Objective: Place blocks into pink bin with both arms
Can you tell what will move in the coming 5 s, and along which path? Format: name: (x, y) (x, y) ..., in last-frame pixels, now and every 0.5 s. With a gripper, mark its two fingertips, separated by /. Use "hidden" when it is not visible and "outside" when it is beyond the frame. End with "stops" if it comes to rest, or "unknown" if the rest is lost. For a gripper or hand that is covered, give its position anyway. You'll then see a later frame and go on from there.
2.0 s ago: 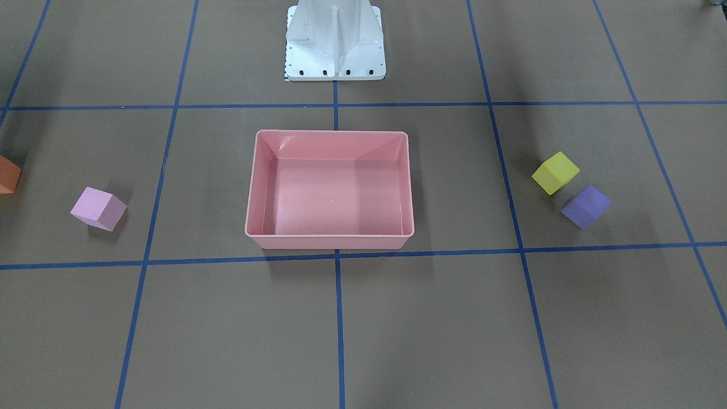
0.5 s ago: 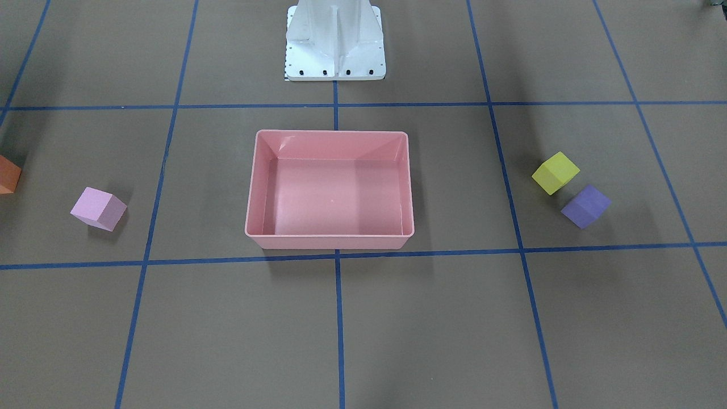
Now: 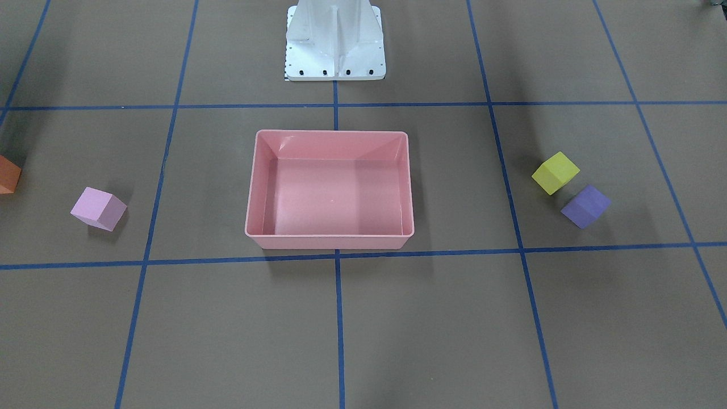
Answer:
orange block: (2, 175) (2, 175) (2, 175) (2, 175) (2, 175) (2, 175) (6, 176) (12, 178) (75, 182) (173, 188) (238, 183)
robot's left gripper: outside outside outside outside outside outside outside outside outside/(716, 123) (705, 148)/(671, 146) (689, 161)/(655, 159)
robot's right gripper: outside outside outside outside outside outside (2, 172)/outside (7, 175)/outside (39, 188)/(11, 189) (198, 194)/(170, 192) (308, 176)/(281, 173)

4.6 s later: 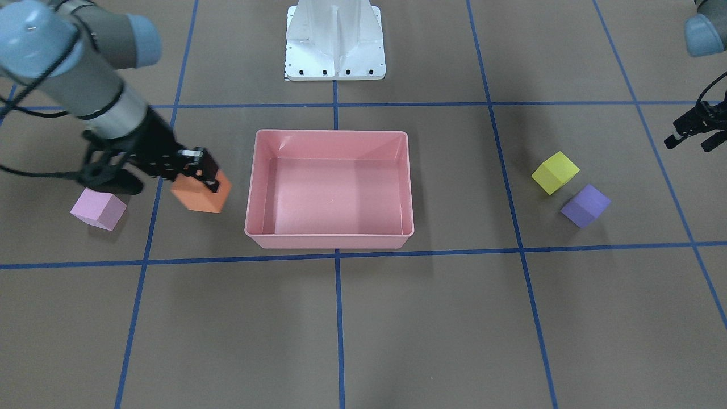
orange block: (201, 190) (253, 181) (301, 173) (304, 179) (306, 186) stops
yellow block: (556, 173) (556, 173) (556, 173) (556, 173) (556, 173) (555, 173) (553, 174) (509, 169) (450, 164) (408, 166) (366, 169)
robot's left gripper: (697, 153)/(663, 150) (681, 165)/(647, 163) (625, 172)/(593, 179) (577, 165)/(549, 177) (572, 165)/(544, 178) (574, 162)/(547, 176) (567, 165)/(544, 176) (533, 163)/(518, 172) (442, 151)/(426, 160) (379, 140)/(360, 149) (369, 157)/(350, 166)
robot's right gripper: (252, 188)/(224, 185) (313, 175)/(286, 172) (313, 174)/(288, 171) (317, 173)/(279, 167) (310, 180)/(271, 173) (299, 188)/(259, 181) (261, 199)/(221, 189) (213, 211)/(172, 201) (148, 219)/(104, 211) (104, 219)/(58, 212) (95, 222)/(50, 214)

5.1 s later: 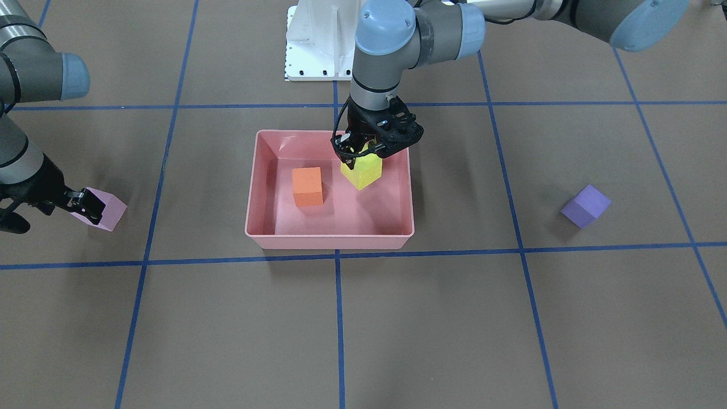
light pink block: (99, 209) (99, 209) (99, 209) (100, 208) (103, 206) (133, 197) (182, 192) (247, 193) (312, 194) (322, 204) (338, 206)
robot's left gripper: (369, 158)/(350, 167) (366, 159)/(347, 169) (373, 152)/(339, 169) (373, 151)/(338, 168) (370, 149)/(335, 165) (412, 128)/(374, 137) (504, 140)/(463, 144) (572, 152)/(528, 154) (598, 166)/(553, 167) (634, 180)/(588, 182) (637, 183)/(599, 196)
robot's right gripper: (96, 222)/(50, 213) (102, 217)/(60, 207) (106, 216)/(65, 206) (109, 217)/(68, 207) (113, 214)/(88, 208) (128, 204)/(102, 199) (230, 186)/(204, 177) (321, 178)/(296, 171) (336, 198)/(312, 190) (330, 212)/(307, 204) (325, 212)/(287, 199)

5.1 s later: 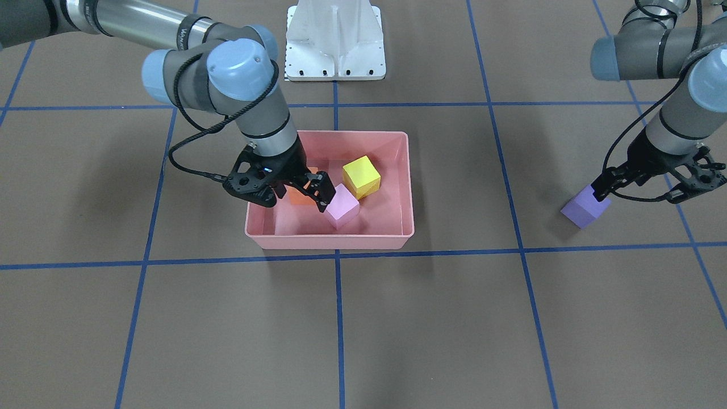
purple block: (586, 207) (586, 207) (586, 207) (586, 207) (586, 207) (586, 207) (586, 207) (540, 199) (475, 188) (411, 176) (378, 165)
robot's left gripper: (635, 184)/(598, 198) (623, 199)/(594, 218) (604, 198)/(576, 217) (603, 196)/(576, 216) (603, 196)/(576, 215) (605, 194)/(578, 213) (600, 190)/(573, 209) (587, 196)/(567, 208) (534, 200)/(516, 213) (414, 165)/(393, 179) (350, 135)/(328, 146)
robot's right gripper: (321, 211)/(283, 198) (262, 206)/(224, 194) (254, 207)/(215, 195) (252, 209)/(214, 196) (252, 209)/(214, 196) (251, 209)/(213, 196) (249, 210)/(211, 197) (244, 212)/(206, 199) (195, 215)/(156, 203) (136, 220)/(93, 211) (124, 220)/(81, 212)

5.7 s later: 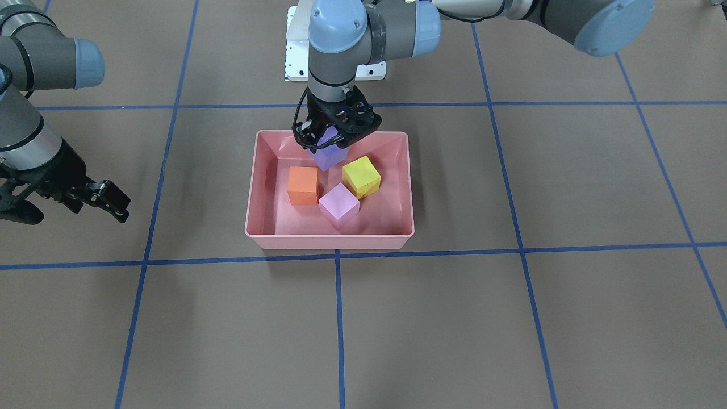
purple block: (329, 149) (330, 155) (330, 161) stops
robot's left gripper: (334, 140)/(313, 152) (340, 135)/(306, 153) (397, 143)/(360, 158) (574, 149)/(532, 154) outside/(702, 165) outside outside outside outside stops
robot's right gripper: (123, 221)/(80, 212) (124, 220)/(80, 212) (84, 219)/(38, 212) outside outside outside outside outside stops

